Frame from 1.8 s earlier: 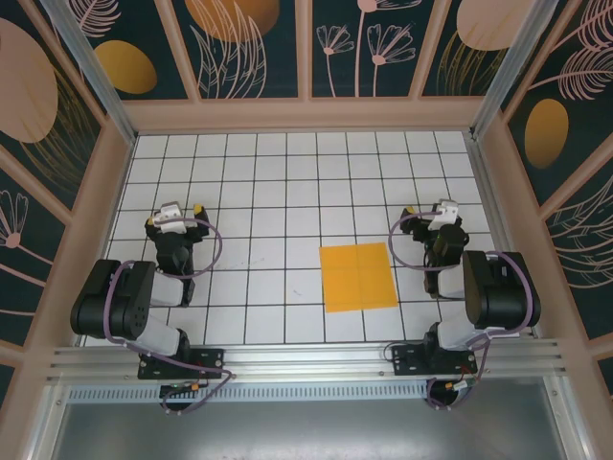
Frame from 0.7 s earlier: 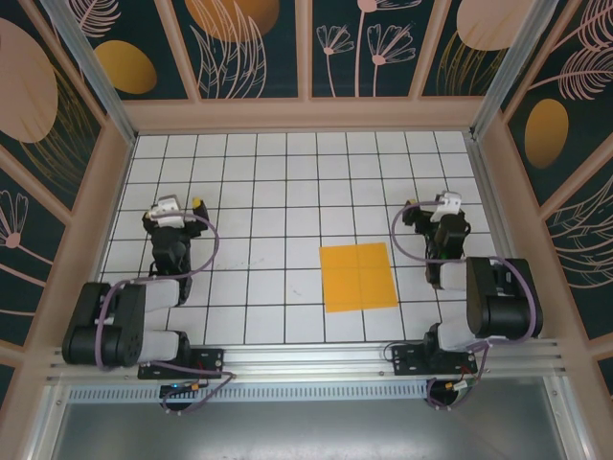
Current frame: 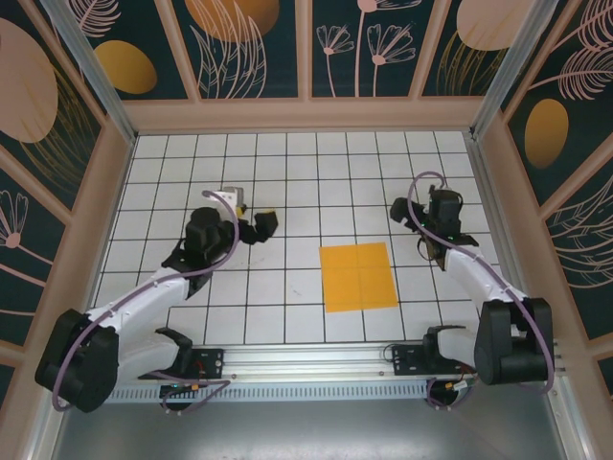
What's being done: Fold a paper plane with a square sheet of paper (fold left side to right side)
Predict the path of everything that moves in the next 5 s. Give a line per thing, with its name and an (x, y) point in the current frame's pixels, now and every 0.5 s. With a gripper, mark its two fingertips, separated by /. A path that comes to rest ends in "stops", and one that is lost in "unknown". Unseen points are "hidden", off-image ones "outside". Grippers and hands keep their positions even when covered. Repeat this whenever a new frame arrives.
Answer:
orange square paper: (357, 277) (357, 277) (357, 277) (357, 277) (356, 276) (352, 275) (356, 263) (364, 239) (363, 203) (349, 178) (340, 168)
robot's left gripper: (245, 207)/(273, 212) (311, 258)/(333, 271) (333, 277)/(354, 293) (332, 283)/(353, 299) (332, 283)/(353, 299) (332, 283)/(354, 299) (322, 255)/(347, 270) (276, 218)/(300, 217) (302, 187)/(315, 186) (316, 171)/(321, 170) (319, 169)/(319, 169)
robot's right gripper: (400, 206)/(428, 218) (373, 237)/(401, 246) (369, 247)/(399, 255) (363, 252)/(394, 259) (355, 257)/(385, 264) (356, 262)/(373, 266) (355, 262)/(364, 265) (369, 226)/(374, 229) (371, 183)/(373, 185) (365, 152)/(365, 152) (352, 151)/(352, 151)

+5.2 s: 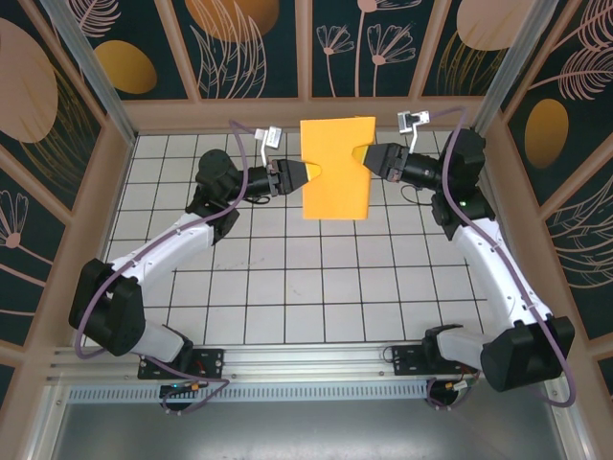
orange square paper: (337, 168) (341, 202) (329, 220) (316, 238) (308, 253) (313, 252) (318, 250) stops
robot's left gripper: (319, 170)/(319, 170) (315, 200)/(315, 200) (300, 234)/(300, 234) (286, 247)/(288, 247) (284, 247)/(288, 247) (288, 245)/(297, 243) (303, 239)/(313, 235) (312, 240)/(322, 236) stops
robot's right gripper: (354, 152)/(355, 153) (367, 171)/(378, 178) (357, 217)/(371, 227) (341, 235)/(350, 241) (325, 240)/(332, 243) (325, 240)/(331, 243) (324, 240)/(331, 243) (324, 237)/(331, 240) (331, 223)/(341, 229) (322, 230)/(330, 236) (325, 233)/(325, 233)

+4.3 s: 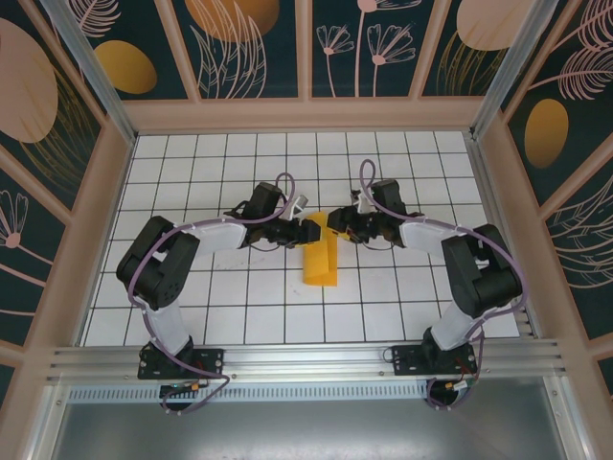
robot's left gripper: (313, 241)/(323, 238) (314, 242)/(324, 239) (308, 237)/(320, 234) (298, 237)/(311, 233) (302, 246)/(313, 243) stops
robot's right gripper: (325, 225)/(333, 231) (324, 232)/(327, 235) (326, 233)/(326, 233) (332, 235)/(332, 236) (333, 238)/(334, 238) (339, 238)/(347, 243) (349, 236)/(358, 241) stops

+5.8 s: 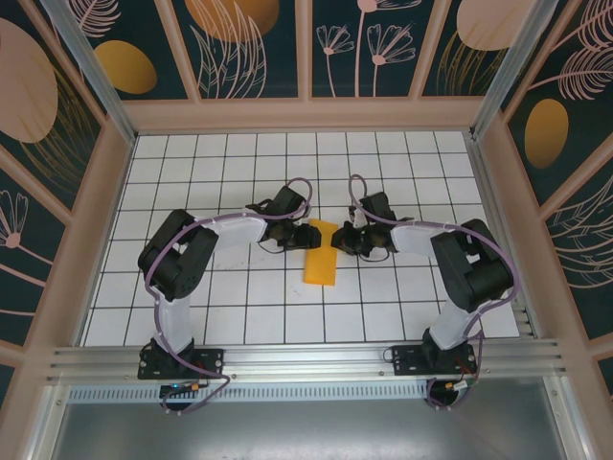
robot's left gripper: (304, 246)/(317, 245) (304, 246)/(317, 245) (304, 246)/(317, 245) (296, 241)/(313, 241) (308, 222)/(319, 221) (318, 246)/(328, 244) (311, 253)/(322, 251) stops
robot's right gripper: (331, 246)/(333, 247) (331, 248)/(333, 249) (332, 249)/(334, 250) (331, 249)/(333, 250) (331, 249)/(333, 250) (331, 249)/(333, 249) (331, 248)/(333, 249) (330, 247)/(332, 248) (322, 224)/(324, 224) (318, 230)/(320, 231) (319, 232)/(321, 233)

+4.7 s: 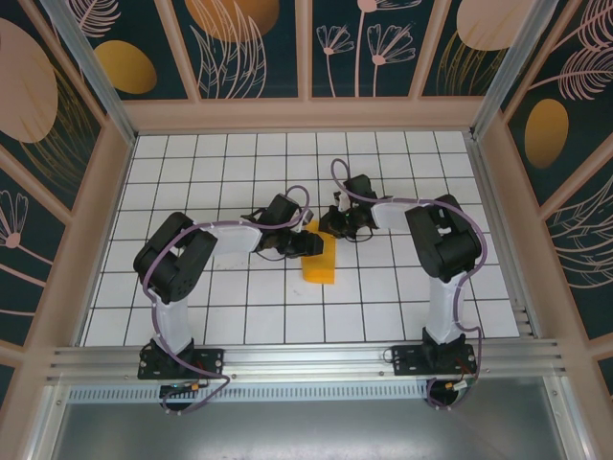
robot's left gripper: (312, 254)/(322, 252) (312, 254)/(323, 252) (312, 255)/(323, 255) (313, 262)/(323, 263) (316, 270)/(326, 272) (316, 276)/(326, 278) (314, 283)/(324, 284) (310, 290)/(321, 292) (310, 257)/(321, 257) (310, 268)/(321, 267) (310, 269)/(321, 268)

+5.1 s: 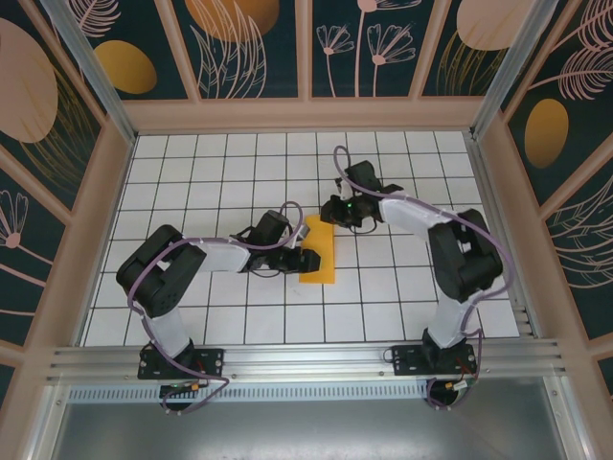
robot's left gripper: (310, 269)/(321, 268) (310, 269)/(321, 268) (310, 269)/(321, 268) (311, 266)/(322, 265) (318, 243)/(329, 241) (312, 248)/(324, 248) (313, 241)/(325, 241) (313, 232)/(325, 231) (315, 226)/(327, 225) (311, 220)/(324, 219) (306, 210)/(320, 209)
robot's right gripper: (322, 220)/(327, 221) (331, 267)/(333, 268) (326, 274)/(327, 275) stops

